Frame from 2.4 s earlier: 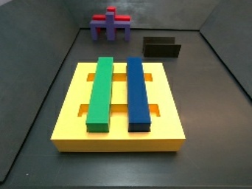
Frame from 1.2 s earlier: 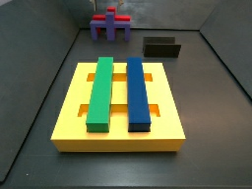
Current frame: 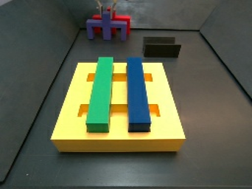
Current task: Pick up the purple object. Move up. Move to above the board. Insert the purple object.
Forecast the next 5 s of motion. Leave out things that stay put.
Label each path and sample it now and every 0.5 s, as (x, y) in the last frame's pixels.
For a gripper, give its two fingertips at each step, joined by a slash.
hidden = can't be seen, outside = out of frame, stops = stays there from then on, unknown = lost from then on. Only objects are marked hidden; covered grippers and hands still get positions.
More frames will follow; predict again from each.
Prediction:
purple three-legged block: (107, 26) (107, 25) (107, 25) (107, 21) (105, 12) hidden hidden hidden hidden (117, 10) (118, 40)
robot gripper: (101, 18)/(111, 19) (102, 17)/(112, 18) (102, 17)/(112, 18) (101, 13)/(112, 13) (101, 9)/(111, 10) outside outside outside outside outside outside

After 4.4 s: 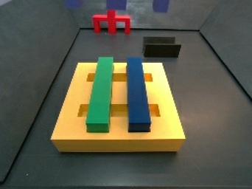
purple three-legged block: (117, 4) (118, 34) (120, 60) (123, 70) (120, 75) (118, 77) (118, 79) (119, 79) (117, 80) (117, 81) (118, 86)
robot gripper: outside outside (105, 46)/(134, 47) (109, 57)/(137, 58) (106, 62)/(134, 64) (104, 66)/(132, 67) (104, 68)/(131, 70) (105, 68)/(132, 69) (104, 69)/(131, 70) (103, 70)/(130, 72) (105, 75)/(131, 76)

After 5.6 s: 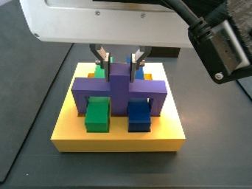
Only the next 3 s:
purple three-legged block: (119, 91) (120, 91) (119, 91) (120, 92) (121, 93) (120, 96) (119, 99)
robot gripper: (108, 81)/(132, 82) (108, 82)/(132, 83) (107, 82)/(131, 84) (107, 84)/(132, 86) (109, 84)/(134, 85) (108, 87)/(133, 88) (107, 90)/(131, 90)

